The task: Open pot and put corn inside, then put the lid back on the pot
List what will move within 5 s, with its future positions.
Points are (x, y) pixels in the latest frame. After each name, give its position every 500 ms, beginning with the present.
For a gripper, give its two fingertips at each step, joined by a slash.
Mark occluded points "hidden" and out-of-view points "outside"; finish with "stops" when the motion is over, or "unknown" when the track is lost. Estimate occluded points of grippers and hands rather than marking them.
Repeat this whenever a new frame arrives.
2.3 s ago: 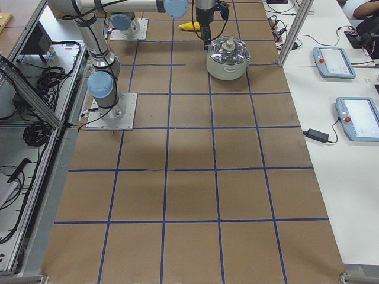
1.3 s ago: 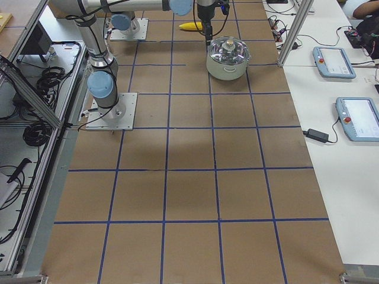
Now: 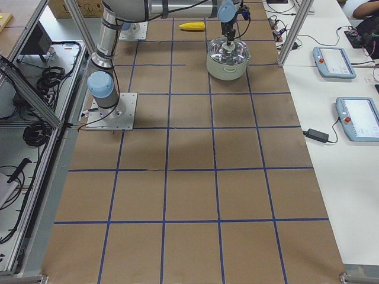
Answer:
glass pot lid: (229, 50) (229, 50) (229, 50) (229, 50) (229, 50) (229, 50) (229, 50) (229, 49) (231, 49) (235, 50) (240, 53)
robot's left gripper: outside outside outside outside outside outside outside outside outside outside (197, 1)/(197, 8)
robot's right gripper: (224, 35)/(228, 45) (223, 37)/(227, 46) (224, 39)/(228, 48) (226, 39)/(231, 48) (226, 40)/(231, 49) (227, 42)/(230, 49) (227, 43)/(230, 49) (228, 43)/(230, 48) (229, 41)/(232, 47) (233, 42)/(236, 47) (240, 44)/(242, 49)

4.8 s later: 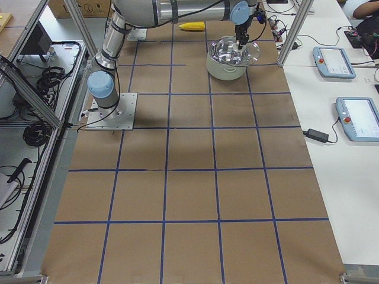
glass pot lid: (238, 51) (244, 56) (250, 61) (255, 66) (254, 69) stops
yellow corn cob: (192, 27) hidden hidden hidden hidden hidden hidden hidden hidden (230, 42) (229, 51)
robot's left gripper: outside/(198, 2) (196, 12)/(195, 19) (197, 20)/(196, 27) (198, 25)/(196, 31) (198, 26)/(198, 29) (204, 22)/(204, 24) (213, 17)/(214, 20) (226, 21)/(226, 23) (235, 32)/(235, 35) (236, 43)/(236, 45) (235, 48)/(235, 52)
robot's right gripper: (237, 44)/(240, 49) (245, 44)/(247, 50) (250, 51)/(253, 57) (253, 57)/(256, 63) (253, 61)/(256, 68) stops

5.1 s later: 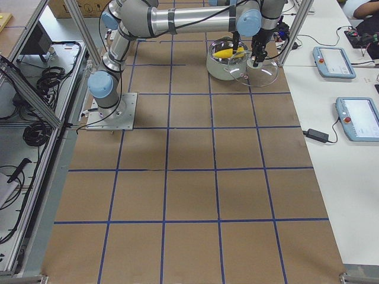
glass pot lid: (253, 69) (251, 61) (249, 54) (241, 50) (235, 51) (231, 53) (229, 54) stops
robot's left gripper: (236, 47)/(236, 53) (237, 38)/(237, 46) (229, 10)/(229, 19) outside/(212, 1) outside stops
robot's right gripper: (253, 60)/(255, 66) (253, 57)/(255, 63) (250, 46)/(252, 52) (239, 39)/(242, 45) (232, 45)/(235, 50) (229, 47)/(231, 53) (228, 46)/(230, 52) (226, 46)/(228, 51) stops

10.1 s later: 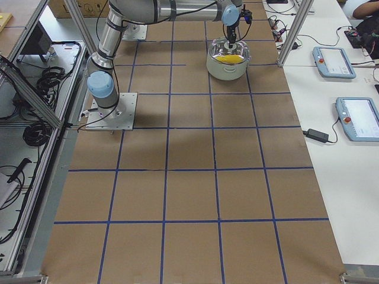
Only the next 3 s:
robot's right gripper: (229, 43)/(231, 48) (237, 39)/(239, 49) (235, 42)/(238, 54) (214, 45)/(216, 58) (201, 45)/(202, 58) (199, 42)/(201, 55) (201, 33)/(203, 46)

